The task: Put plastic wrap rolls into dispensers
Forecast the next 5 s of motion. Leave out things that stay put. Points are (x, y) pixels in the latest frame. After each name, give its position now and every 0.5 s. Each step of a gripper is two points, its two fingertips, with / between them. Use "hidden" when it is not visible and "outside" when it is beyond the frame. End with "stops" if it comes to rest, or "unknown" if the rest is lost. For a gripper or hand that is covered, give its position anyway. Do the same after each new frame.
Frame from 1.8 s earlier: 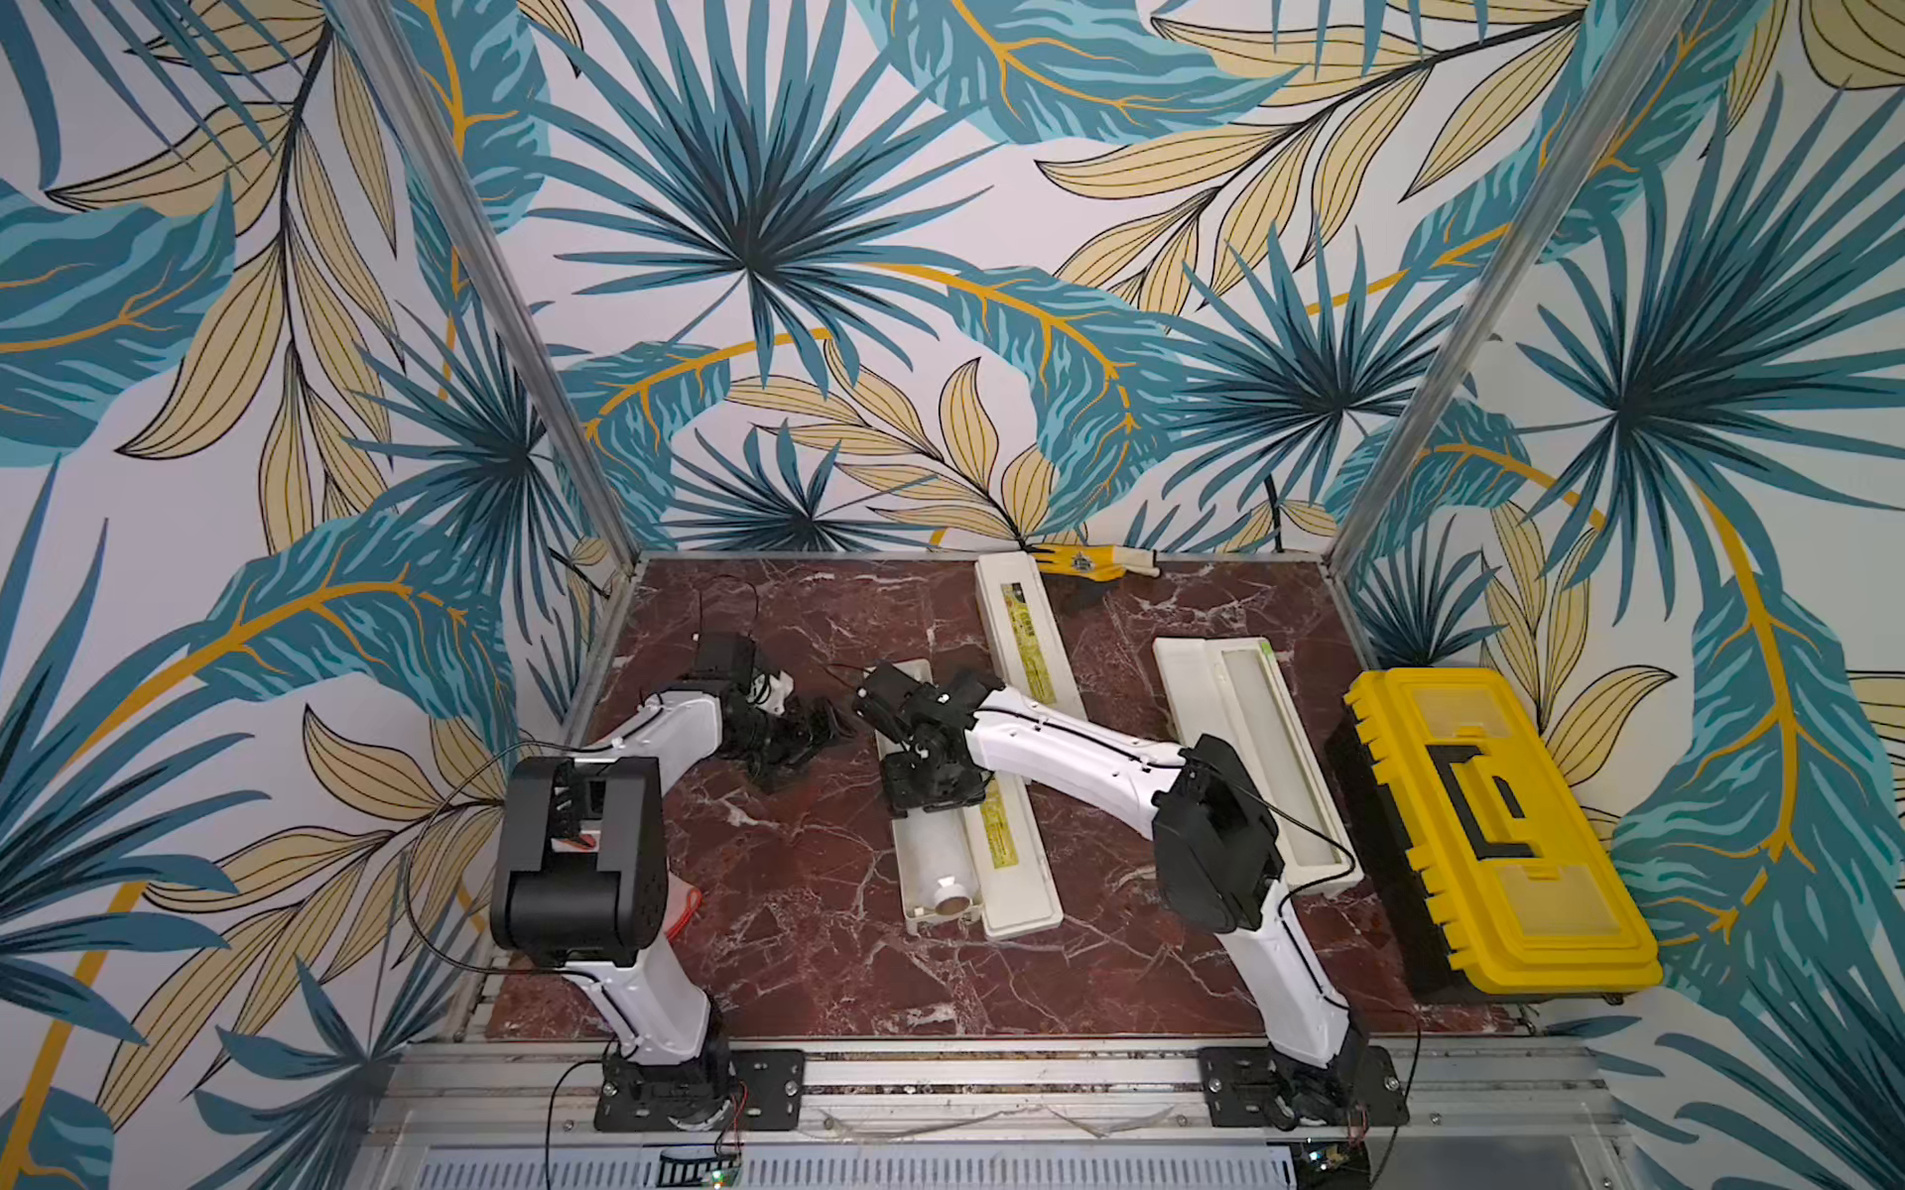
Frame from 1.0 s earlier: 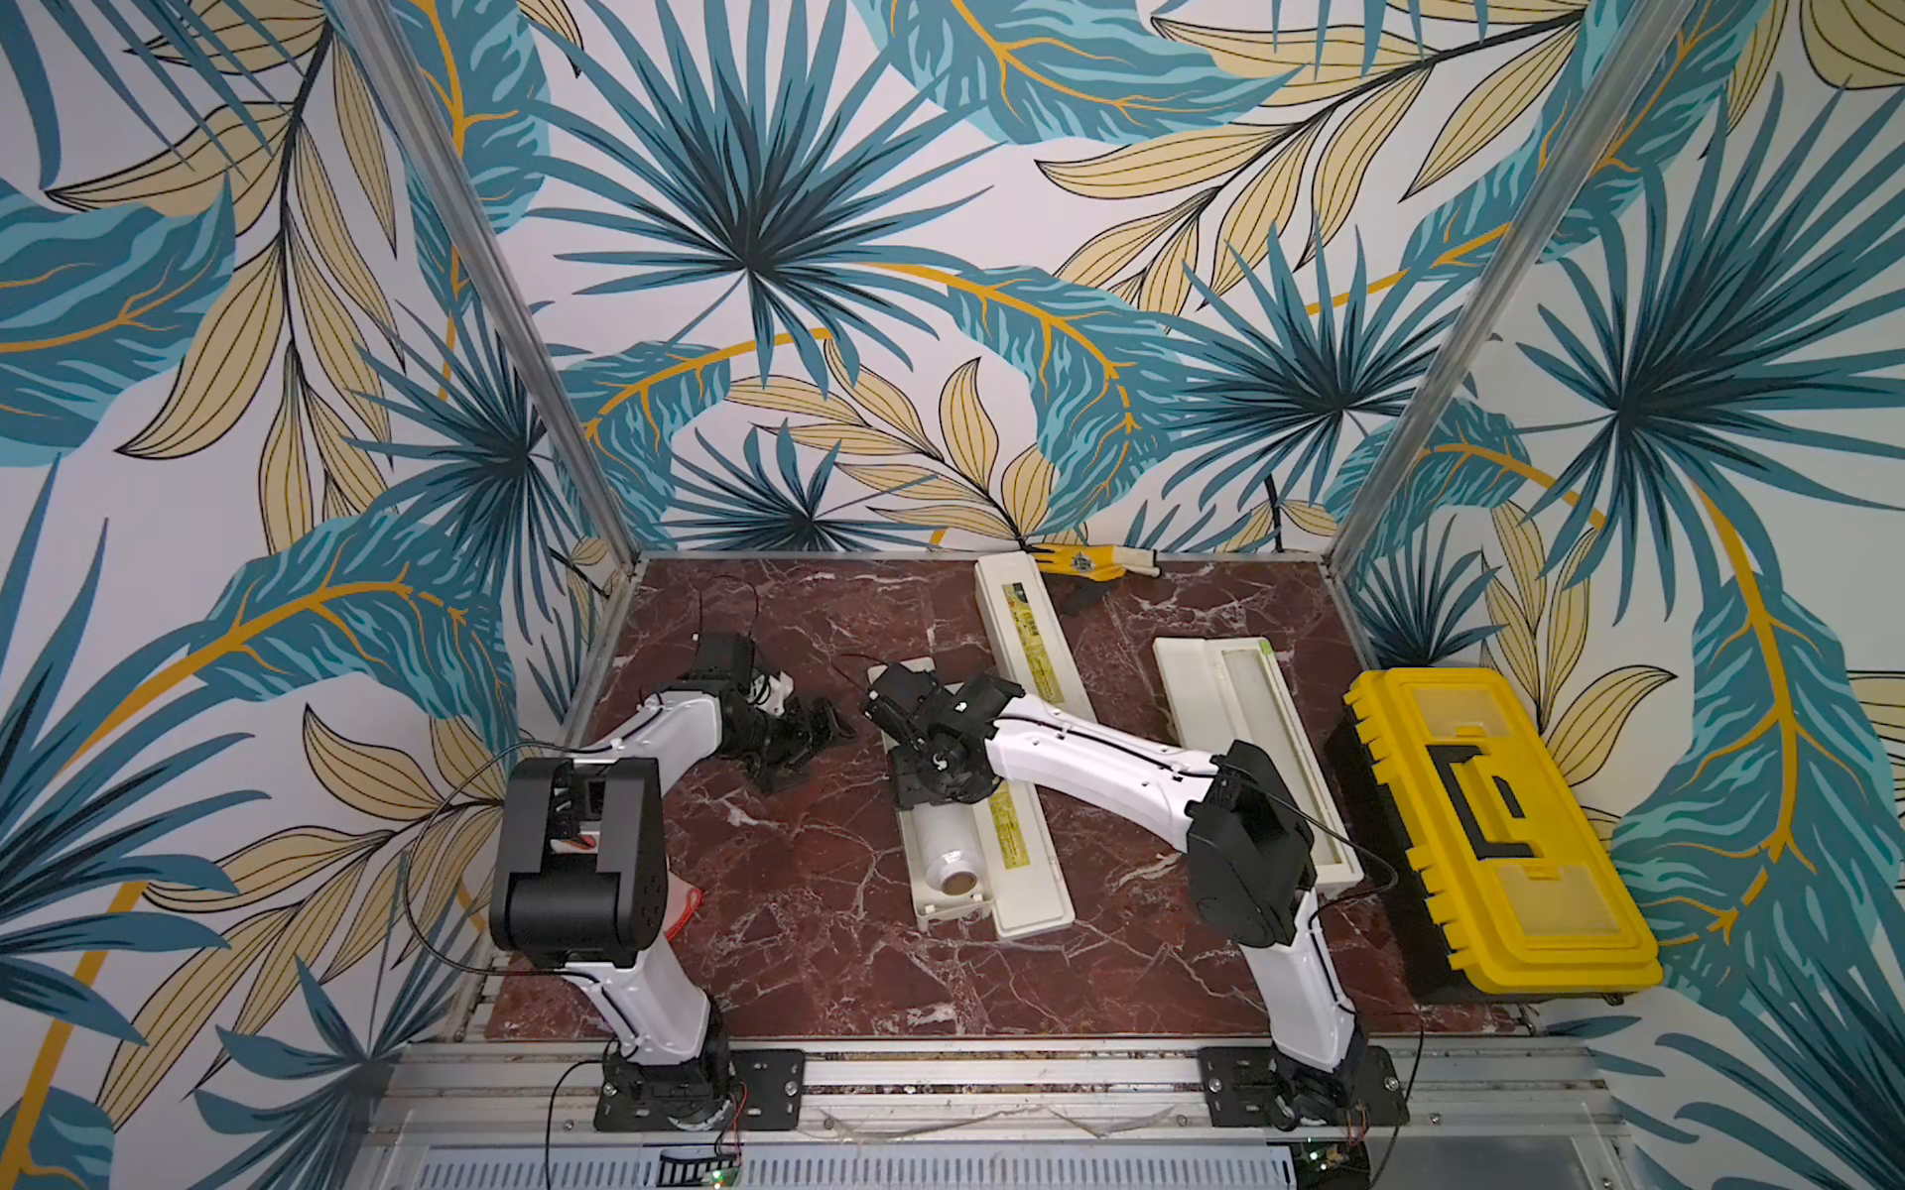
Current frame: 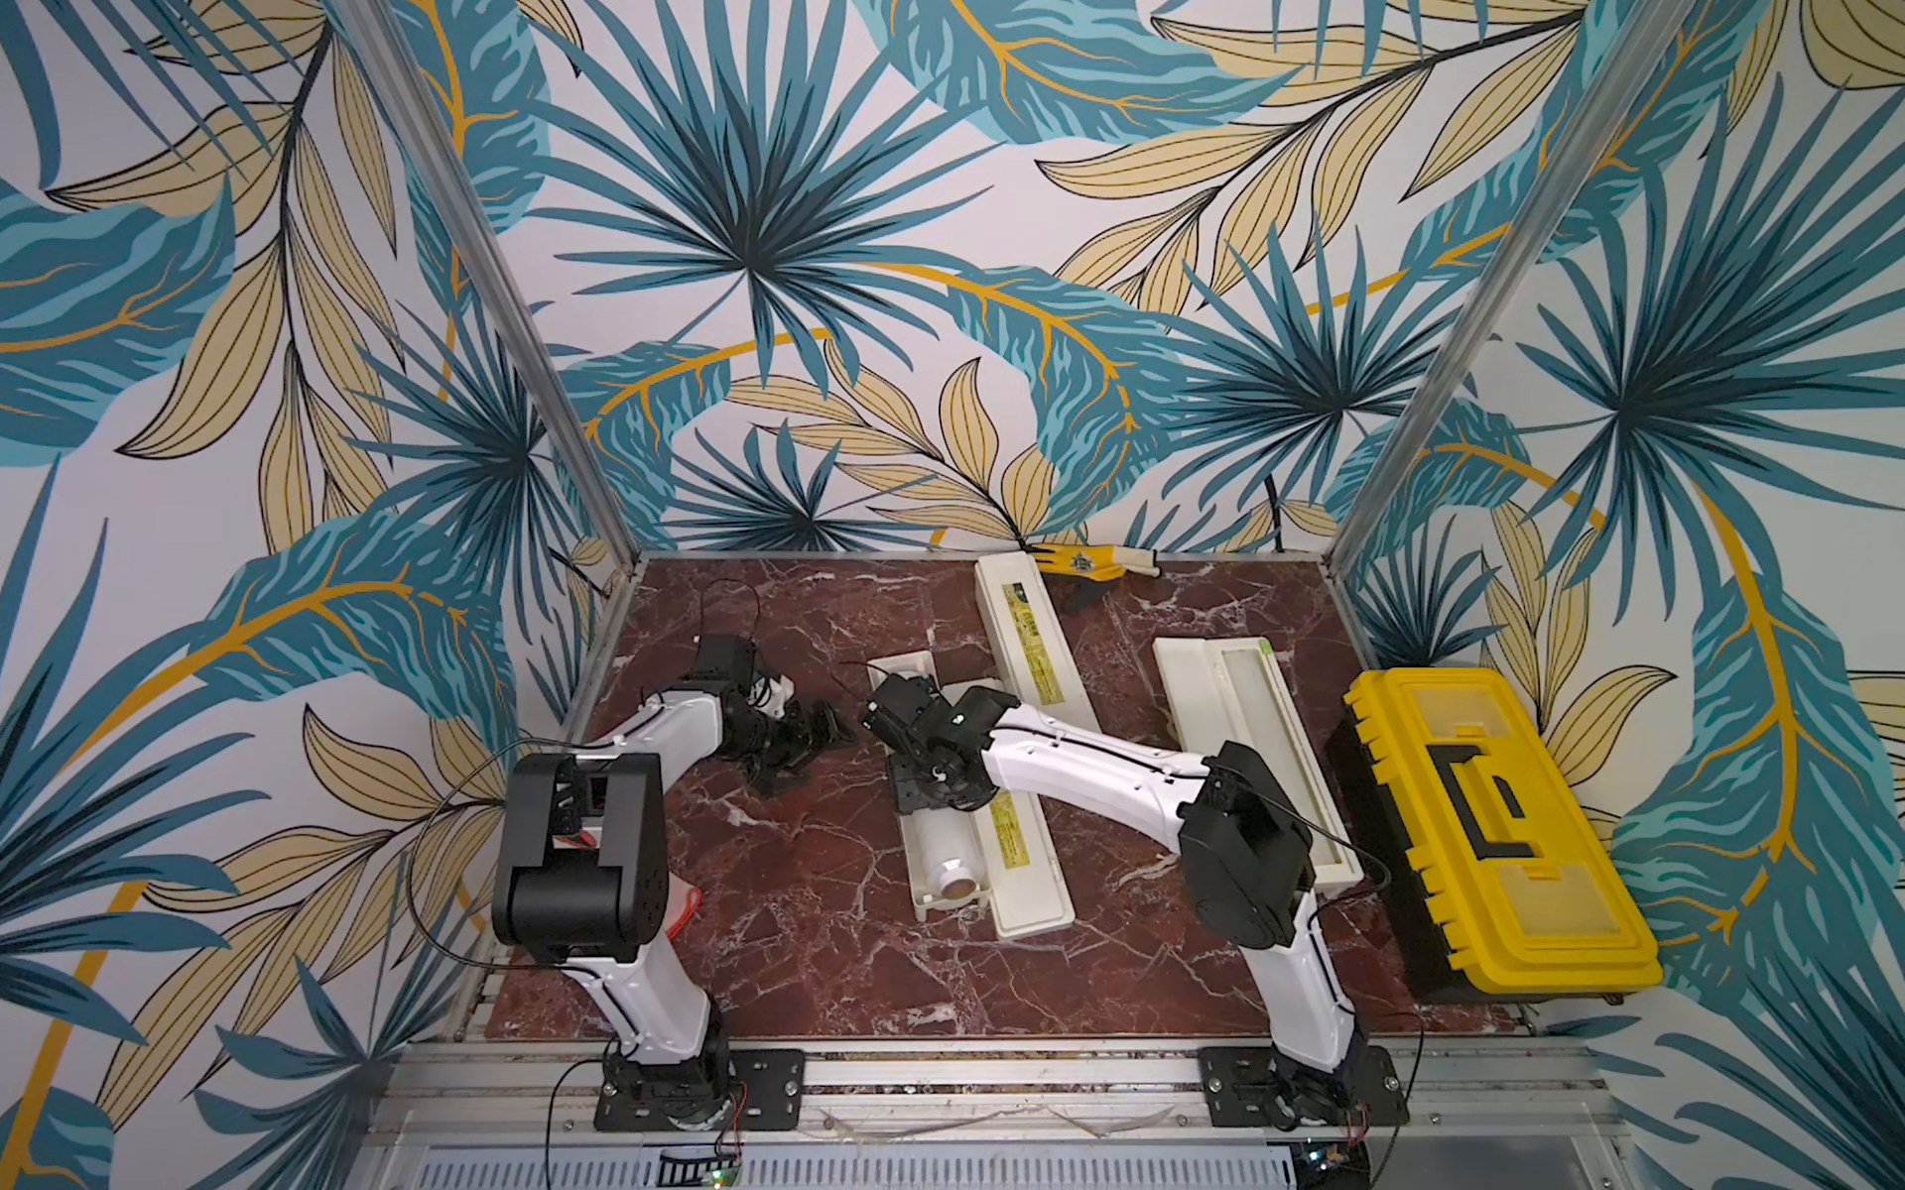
robot's right gripper: (904, 791)/(954, 782) (893, 764)/(959, 756) (899, 771)/(958, 762) (910, 776)/(960, 767) (900, 755)/(952, 747) (906, 785)/(970, 772) (904, 748)/(957, 736) (906, 769)/(952, 757) (909, 794)/(959, 781) (912, 786)/(962, 775) (911, 754)/(962, 744)

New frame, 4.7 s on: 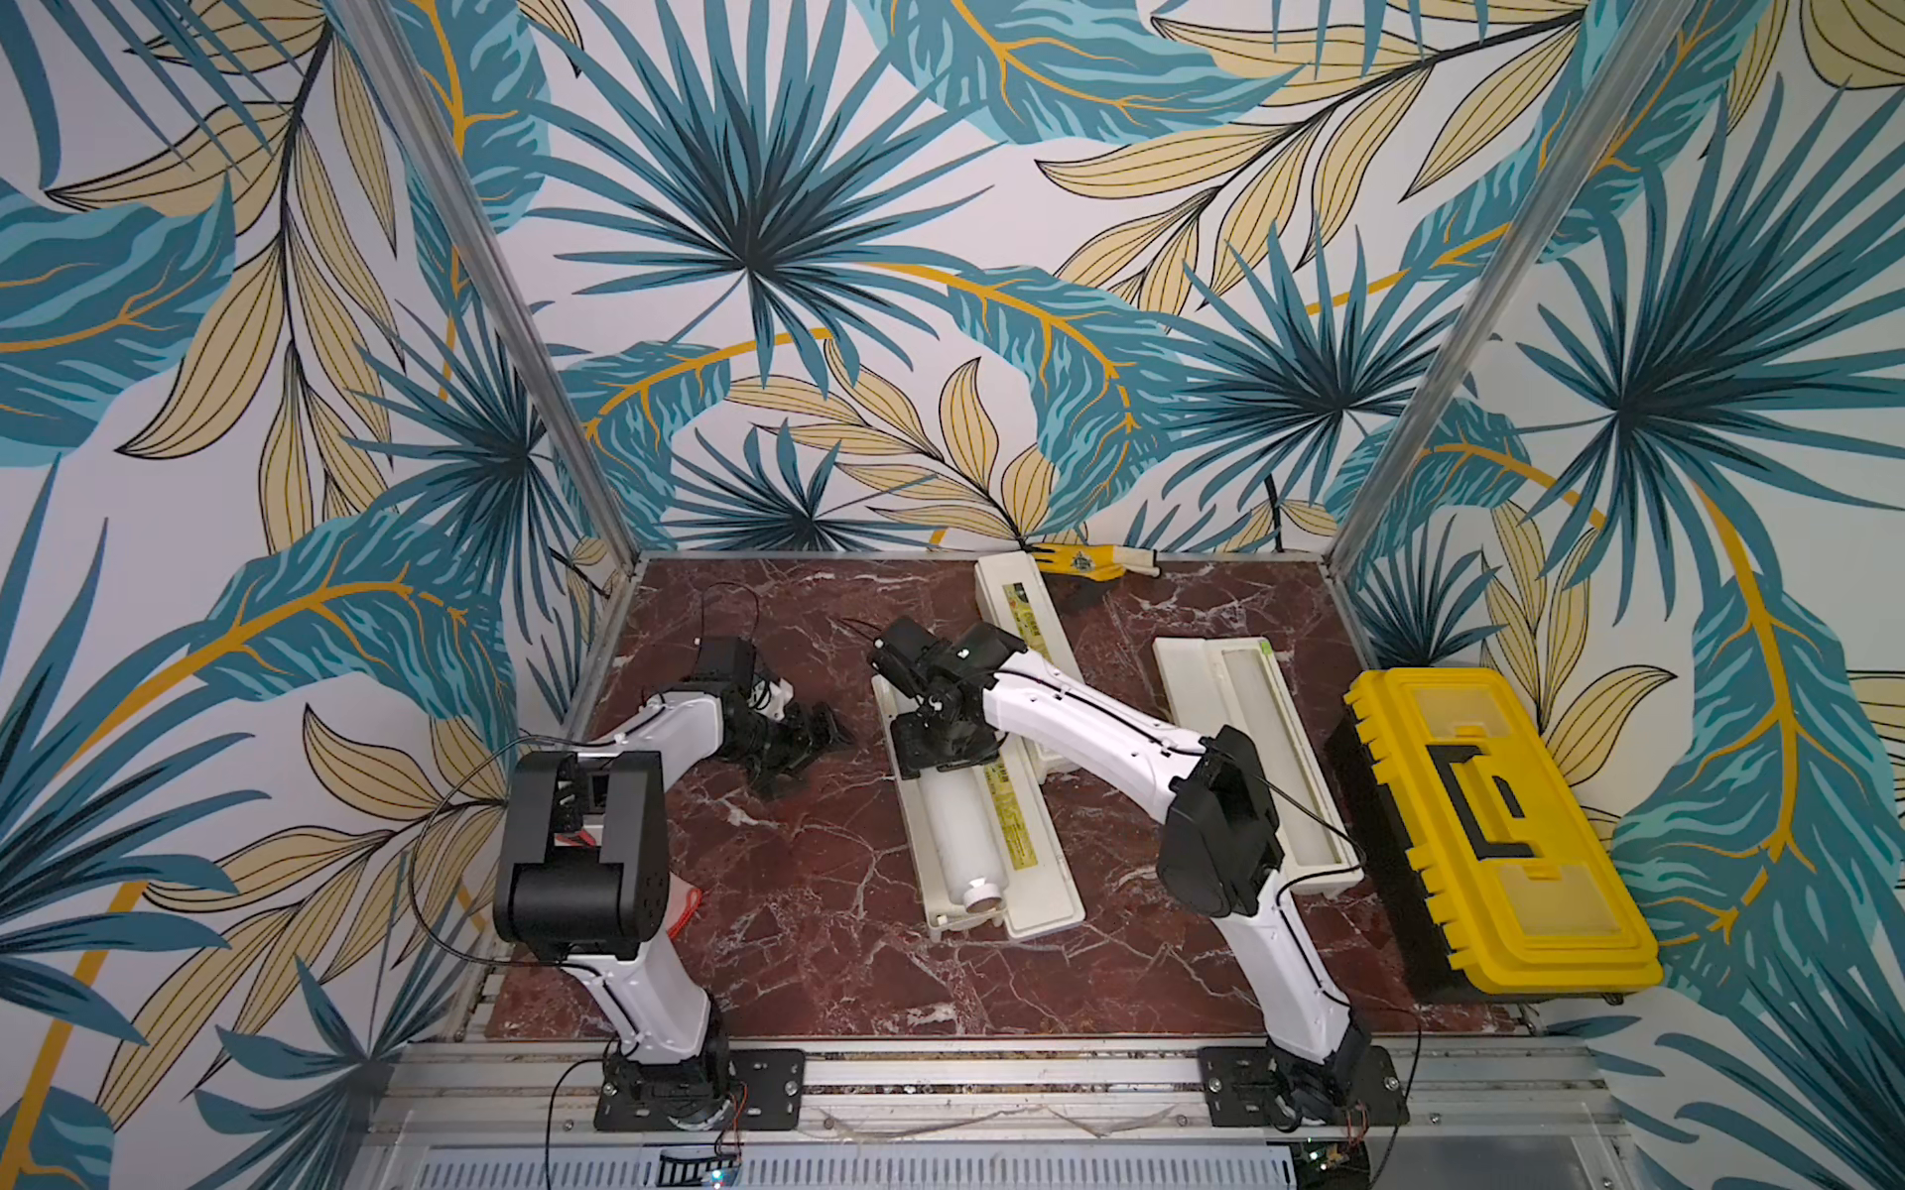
robot's left gripper: (811, 779)/(855, 743) (811, 782)/(855, 745) (811, 783)/(855, 746) (810, 784)/(855, 747) (810, 784)/(855, 747) (823, 781)/(868, 745) (845, 769)/(889, 737) (854, 773)/(901, 745) (832, 781)/(878, 748) stops

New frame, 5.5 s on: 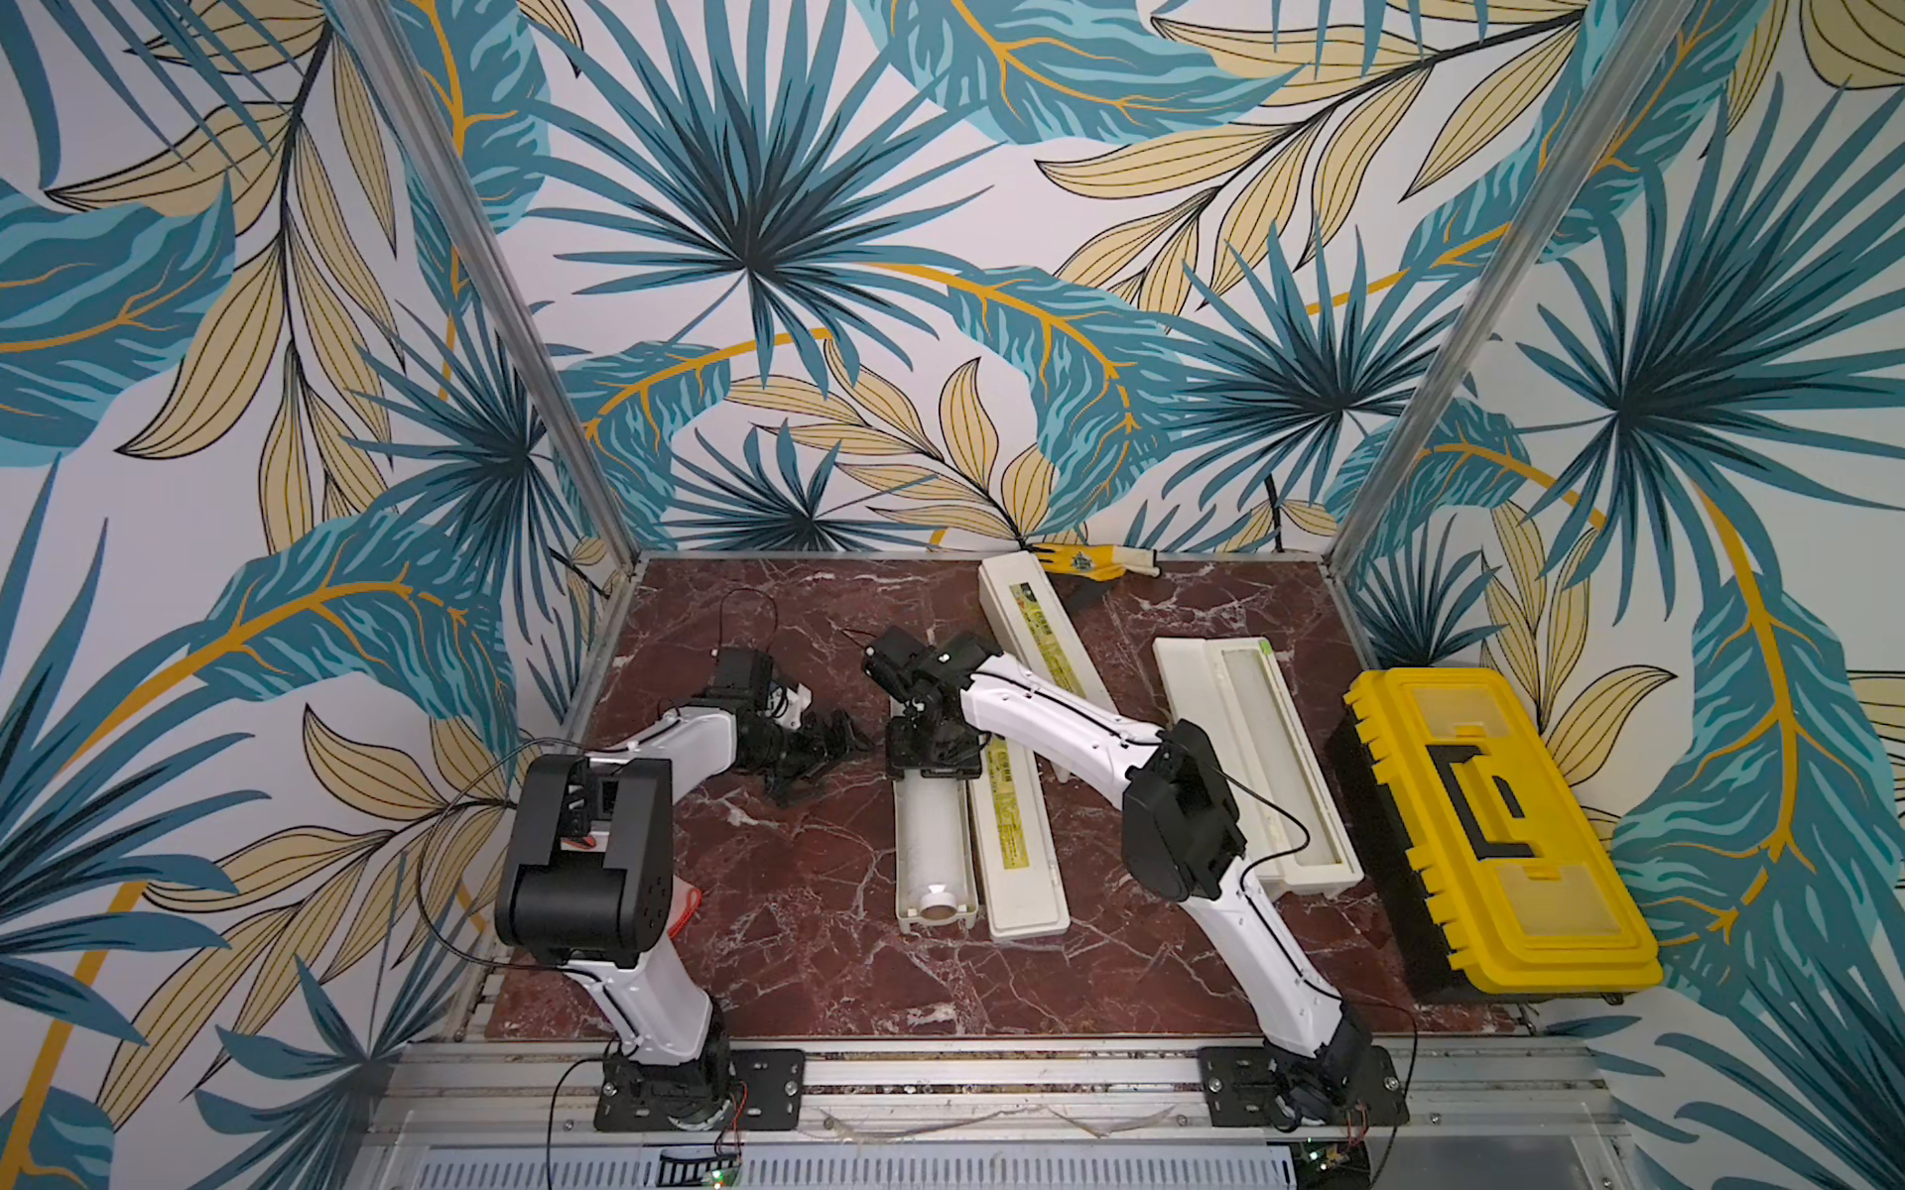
robot's right gripper: (900, 774)/(950, 774) (900, 772)/(951, 772) (897, 757)/(947, 758) (899, 755)/(949, 756) (901, 765)/(951, 765) (898, 780)/(959, 778) (887, 735)/(963, 733) (984, 757)/(1047, 755) (963, 760)/(1033, 754) (969, 775)/(1032, 770) (981, 728)/(1041, 726)

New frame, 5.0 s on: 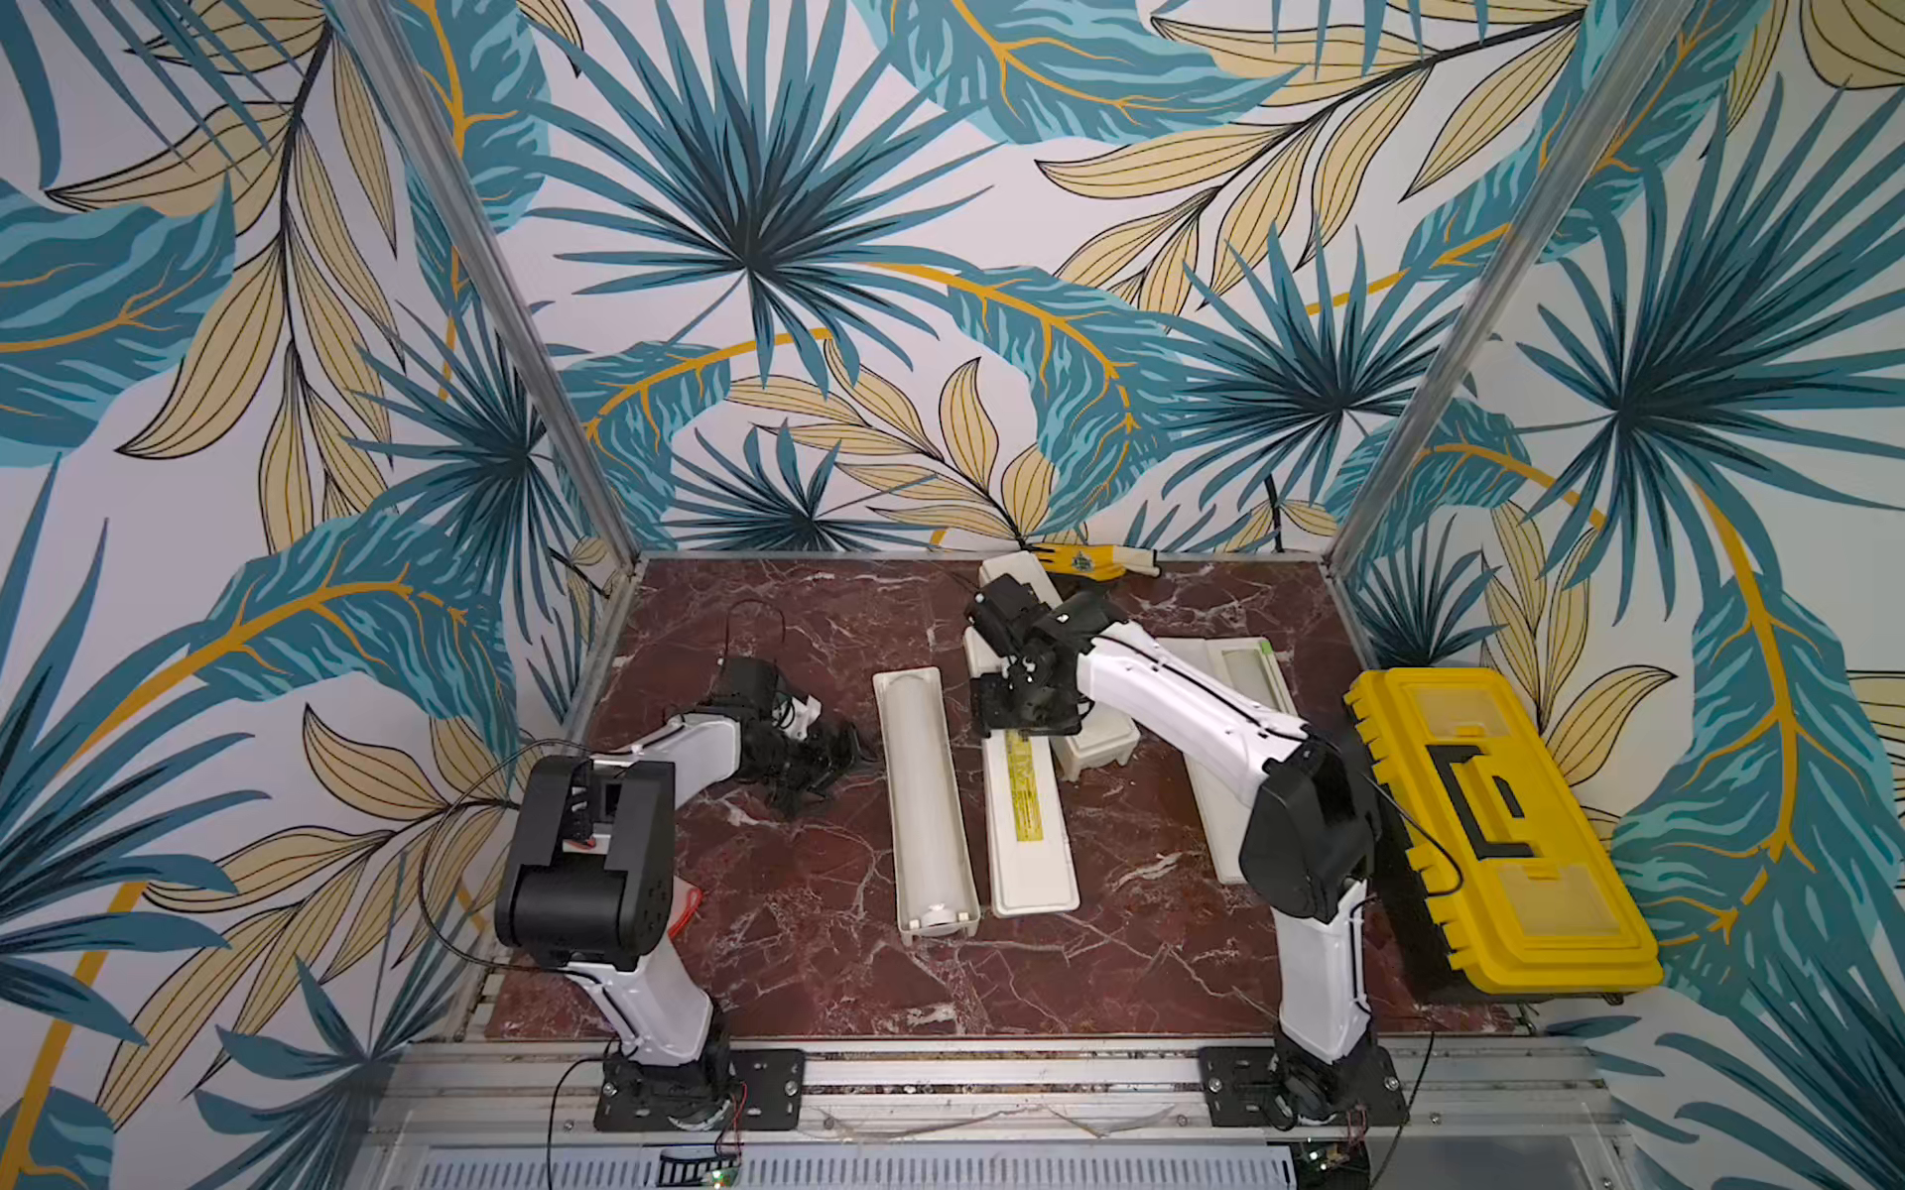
plastic wrap roll: (923, 800) (947, 800) (947, 800) (967, 806) (973, 806) (973, 806) hidden hidden hidden hidden hidden
white dispenser base: (926, 800) (949, 800) (949, 800) (970, 809) stops
white dispenser lid with yellow label: (1021, 768) (1003, 756) (1003, 759) (1009, 759) (978, 778) (970, 788) stops
robot's left gripper: (840, 800)/(885, 762) (873, 842)/(918, 804) (887, 893)/(923, 863) (903, 908)/(949, 876) (845, 821)/(900, 787) (827, 810)/(882, 775) (827, 814)/(881, 779) (828, 817)/(882, 781) (831, 822)/(884, 785) (853, 816)/(903, 780) (886, 832)/(926, 804)
robot's right gripper: (981, 728)/(1041, 726) (966, 710)/(1028, 712) (966, 715)/(1028, 718) (970, 714)/(1032, 716) (940, 741)/(1001, 737) stops

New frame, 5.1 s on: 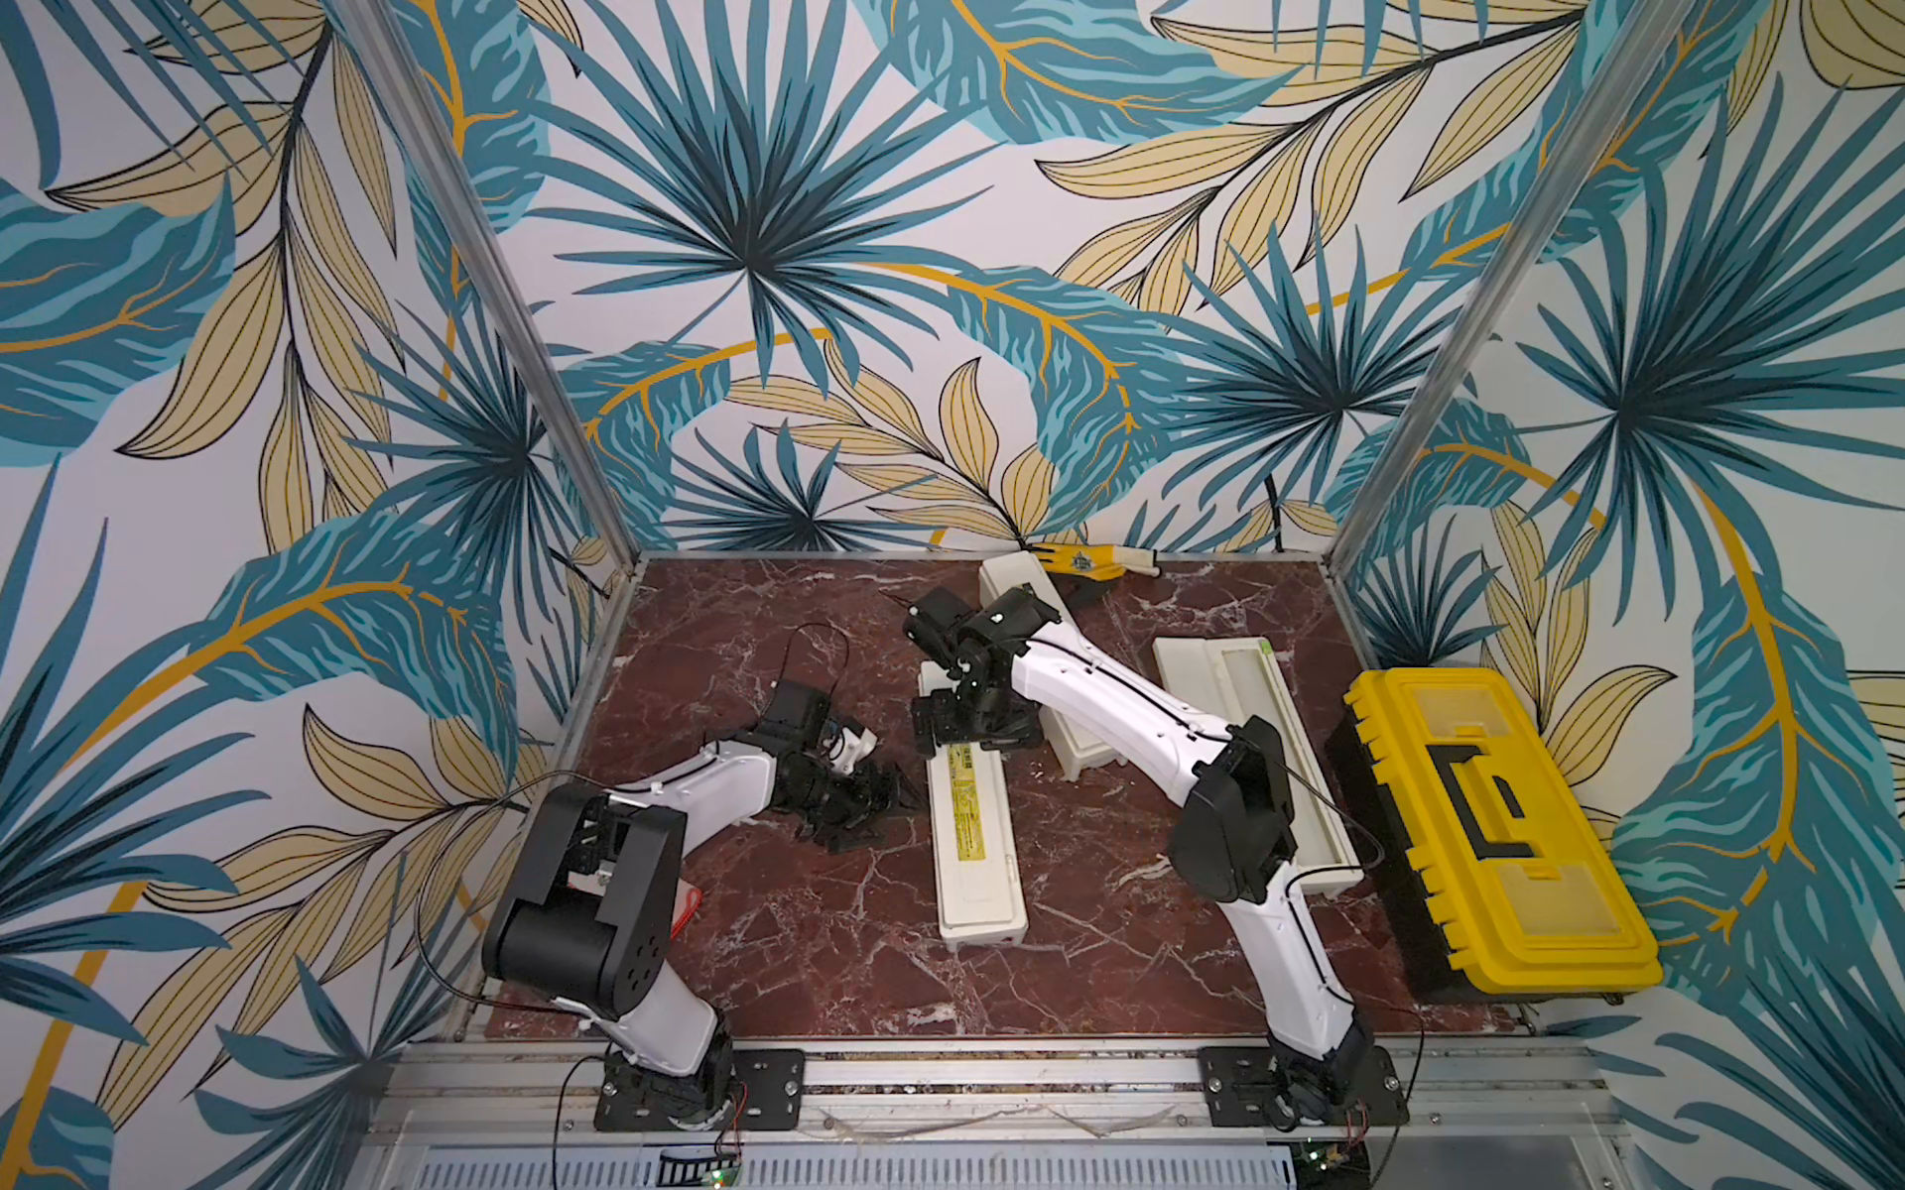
robot's left gripper: (890, 838)/(930, 810) (898, 847)/(940, 819) (900, 848)/(943, 820) (907, 855)/(951, 827) (898, 851)/(946, 822) (899, 807)/(950, 783) (910, 780)/(956, 755) (920, 771)/(955, 749) (854, 726)/(902, 700) (848, 758)/(896, 729) (858, 768)/(905, 739)
robot's right gripper: (931, 752)/(1007, 746) (936, 766)/(1011, 757) (980, 822)/(1039, 820) (992, 868)/(1023, 874) (993, 864)/(1020, 875) (991, 757)/(1031, 774) (973, 745)/(991, 757) (971, 742)/(1007, 756) (928, 757)/(998, 753) (931, 776)/(988, 767) (924, 773)/(978, 769)

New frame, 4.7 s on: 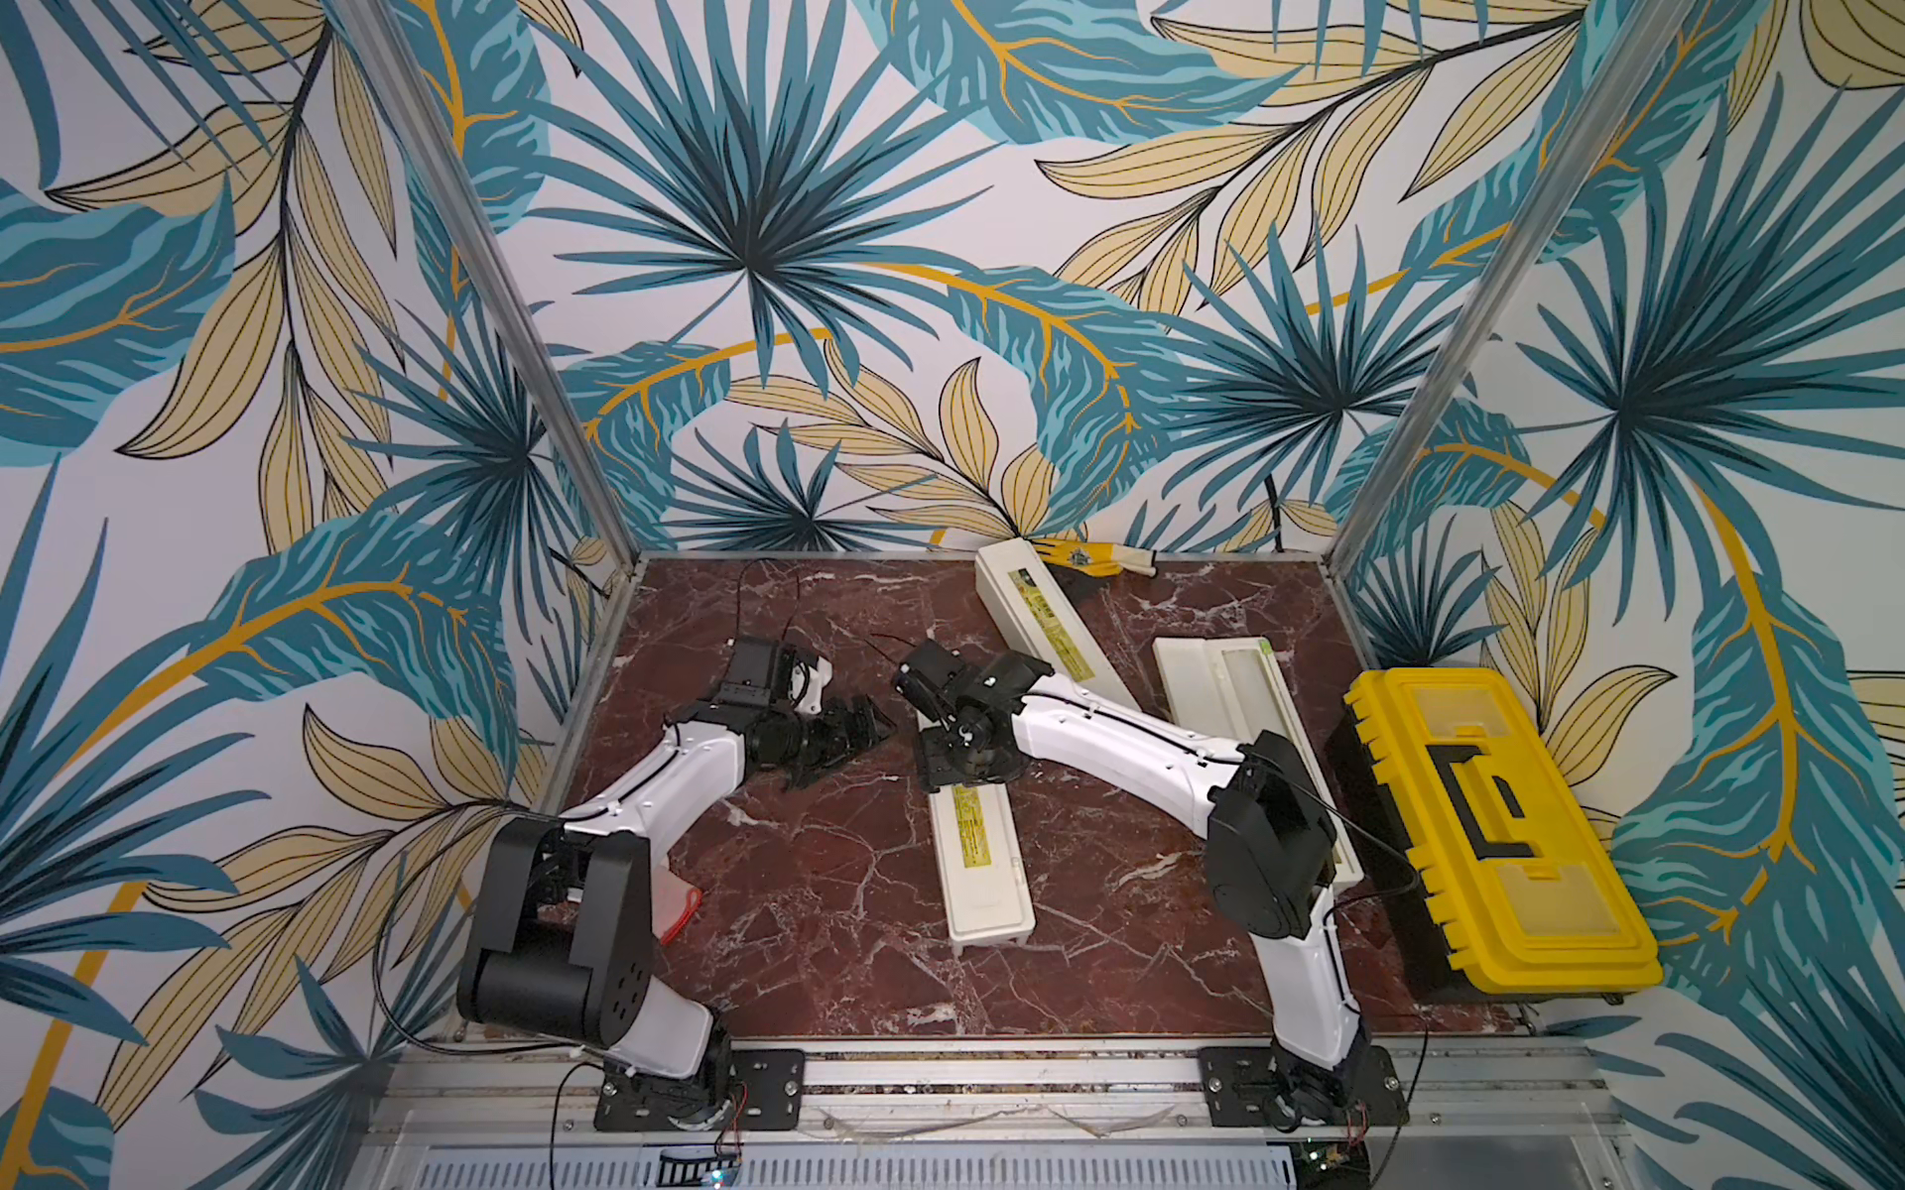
white dispenser lid with yellow label: (970, 797) (952, 797) (954, 780) (974, 771) (994, 772) (1036, 788) (1035, 788) (1026, 788) (1003, 791) stops
robot's left gripper: (848, 759)/(897, 730) (862, 774)/(910, 746) (882, 786)/(932, 758) (915, 769)/(967, 745) (933, 764)/(991, 746) (945, 777)/(1007, 764) (891, 778)/(955, 766) (886, 791)/(936, 778) (846, 793)/(910, 773) (900, 668)/(959, 650) (927, 660)/(981, 640)
robot's right gripper: (931, 776)/(987, 768) (915, 767)/(968, 767) (906, 744)/(972, 750) (1010, 673)/(1079, 670) (1064, 655)/(1134, 643) (1054, 655)/(1119, 641) (1042, 639)/(1105, 623) (1029, 640)/(1081, 627) (1031, 635)/(1080, 633) stops

